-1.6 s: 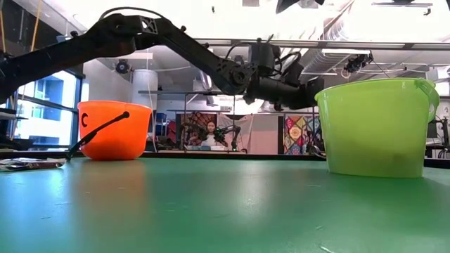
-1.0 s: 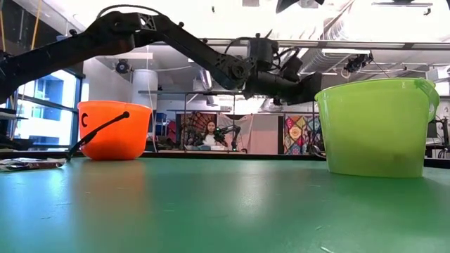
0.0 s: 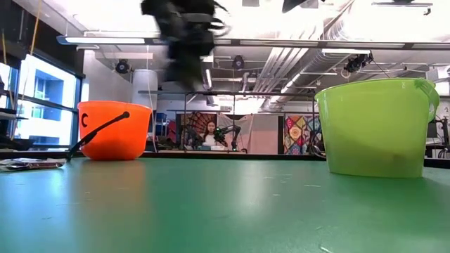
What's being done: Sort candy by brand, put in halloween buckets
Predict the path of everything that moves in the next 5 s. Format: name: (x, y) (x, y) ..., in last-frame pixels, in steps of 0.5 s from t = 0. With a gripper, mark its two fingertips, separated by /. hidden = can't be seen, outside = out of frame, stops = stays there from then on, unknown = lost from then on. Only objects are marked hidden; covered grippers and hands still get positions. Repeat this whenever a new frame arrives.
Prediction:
silver and brown candy bar: (37, 164) (37, 164) (37, 164) (37, 165) (39, 167) (53, 164) (147, 75) (169, 60) (191, 44) (206, 34) (272, 35)
robot's left gripper: (199, 94)/(206, 84) (24, 119)/(37, 115) (35, 156)/(47, 154) (27, 169)/(42, 167) (37, 170)/(54, 166) (61, 161)/(61, 161) (146, 76)/(146, 76) (188, 44)/(188, 44) (196, 39)/(196, 39) (201, 35)/(201, 35) (264, 34)/(264, 34)
robot's right gripper: (281, 15)/(281, 15) (281, 16)/(281, 16) (285, 3)/(285, 3) outside outside outside (313, 57)/(313, 57) (333, 117)/(333, 117) (320, 127)/(320, 127) (309, 111)/(309, 111) (309, 52)/(309, 52)

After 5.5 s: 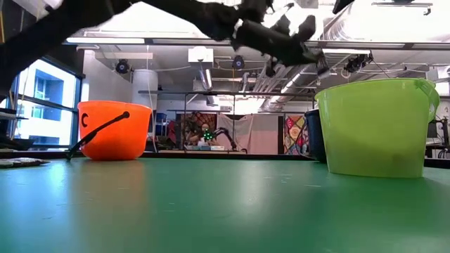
silver and brown candy bar: (322, 66) (320, 82) hidden hidden hidden hidden hidden hidden hidden hidden hidden
brown wrapped candy bar: (21, 163) (21, 163) (21, 163) (21, 163) (21, 163) (29, 160) (90, 124) (237, 52) (289, 72) (320, 84) hidden
robot's left gripper: (316, 58)/(316, 58) (320, 86)/(323, 84) (261, 73)/(270, 66) (138, 117)/(146, 114) (13, 153)/(34, 155) (15, 168)/(37, 169) (90, 130)/(92, 130) (248, 56)/(248, 56) (325, 86)/(326, 85) (320, 95)/(325, 92) (301, 79)/(311, 70)

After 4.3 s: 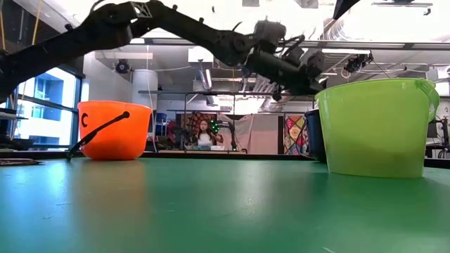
flat dark candy bar: (17, 162) (17, 162) (17, 162) (17, 162) (17, 162) (15, 162) (14, 162) (13, 161) (57, 149) (166, 121) (276, 92)
robot's left gripper: (323, 89)/(324, 89) (316, 81)/(328, 74) (223, 106)/(231, 101) (143, 125)/(148, 123) (9, 149)/(22, 151) (19, 158)/(29, 161) (26, 156)/(36, 160) (16, 165)/(22, 170) (84, 151)/(85, 150) (245, 68)/(245, 68) (320, 49)/(320, 49)
robot's right gripper: (333, 20)/(333, 20) (333, 20)/(333, 20) (334, 21)/(334, 21) (335, 21)/(335, 21) (335, 22)/(335, 22) (335, 22)/(335, 22) (335, 22)/(335, 22) (335, 22)/(335, 22) (335, 22)/(335, 22) (335, 22)/(335, 22) (335, 30)/(335, 30)

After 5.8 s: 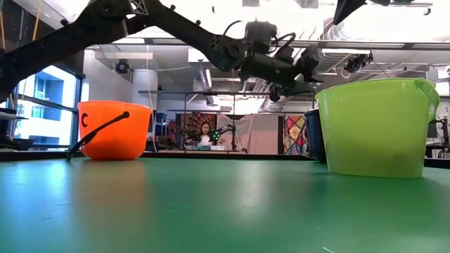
small dark wrapped candy: hidden hidden hidden hidden hidden hidden hidden (228, 56) (296, 80) (314, 84) hidden
robot's left gripper: (314, 86)/(324, 78) (266, 75)/(273, 64) (110, 95)/(102, 87) outside outside outside (9, 63)/(8, 63) (238, 42)/(238, 42) (304, 86)/(304, 86) (316, 79)/(316, 79) (317, 90)/(327, 84)
robot's right gripper: (332, 25)/(332, 25) (334, 29)/(334, 29) (334, 39)/(334, 39) (330, 40)/(330, 40) (330, 40)/(330, 40) (330, 40)/(330, 40) (330, 40)/(330, 40) (329, 40)/(329, 40) (328, 39)/(328, 39) (325, 36)/(325, 36) (325, 37)/(325, 37)

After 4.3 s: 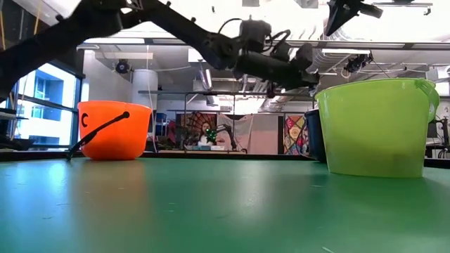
robot's left gripper: (315, 81)/(316, 81) (320, 88)/(327, 84) (302, 88)/(311, 83) (232, 49)/(232, 48) (156, 12)/(156, 12) (115, 21)/(115, 21) (111, 35)/(111, 35) (111, 42)/(111, 42) stops
robot's right gripper: (325, 37)/(325, 37) (325, 37)/(325, 37) (325, 37)/(325, 37) (328, 37)/(328, 37) (326, 27)/(326, 27) (321, 11)/(321, 11) outside outside outside (367, 58)/(367, 58) (369, 49)/(369, 49)

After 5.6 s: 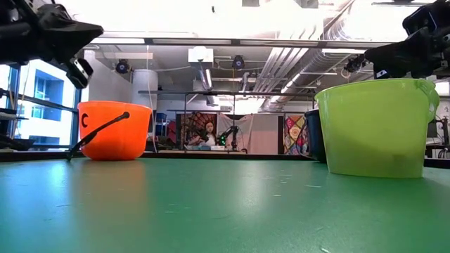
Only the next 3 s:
robot's left gripper: (102, 33)/(101, 33) (105, 55)/(105, 55) (107, 58)/(107, 58) stops

